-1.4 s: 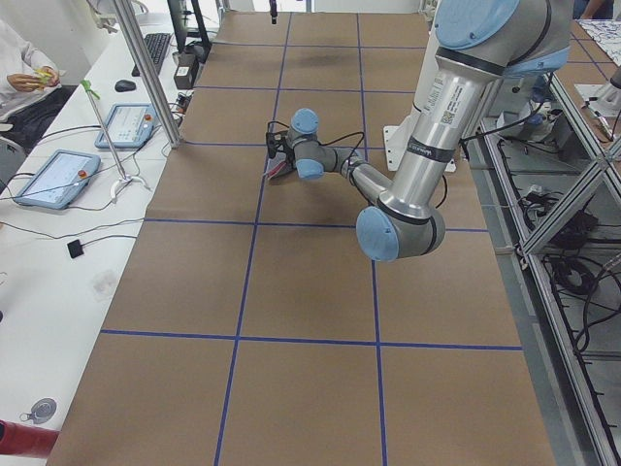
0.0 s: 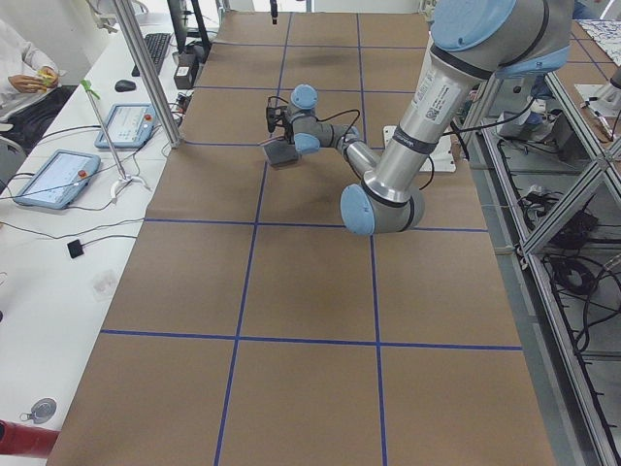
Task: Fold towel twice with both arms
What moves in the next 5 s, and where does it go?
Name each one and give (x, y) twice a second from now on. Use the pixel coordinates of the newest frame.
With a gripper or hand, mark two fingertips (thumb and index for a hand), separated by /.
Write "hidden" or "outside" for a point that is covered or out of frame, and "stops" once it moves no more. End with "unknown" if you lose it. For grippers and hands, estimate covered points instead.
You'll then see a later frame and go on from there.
robot's left gripper: (287, 135)/(286, 135) (289, 131)/(289, 131) (289, 130)/(289, 129) (292, 129)/(291, 129) (292, 129)/(291, 127) (293, 128)/(291, 112) (289, 127)/(287, 108) (276, 137)/(279, 120) (247, 176)/(257, 158) (230, 255)/(246, 229) (258, 323)/(270, 291)
robot's right gripper: (277, 26)/(276, 17) (277, 26)/(276, 17) (277, 26)/(276, 17) (277, 26)/(276, 17) (277, 26)/(276, 17) (277, 26)/(276, 17) (278, 26)/(277, 18) (281, 21)/(280, 13) (291, 6)/outside (300, 1)/outside (300, 6)/outside

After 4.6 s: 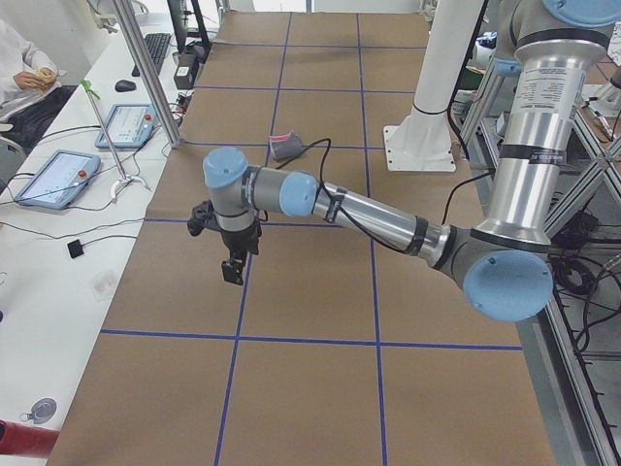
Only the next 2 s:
human hand on the left: (40, 76)/(48, 81) (35, 76)/(40, 75) (32, 76)/(35, 71) outside outside
robot's left gripper: (239, 282)/(253, 254) (265, 326)/(275, 292) (275, 327)/(282, 291) (273, 322)/(281, 286) (272, 319)/(280, 283)

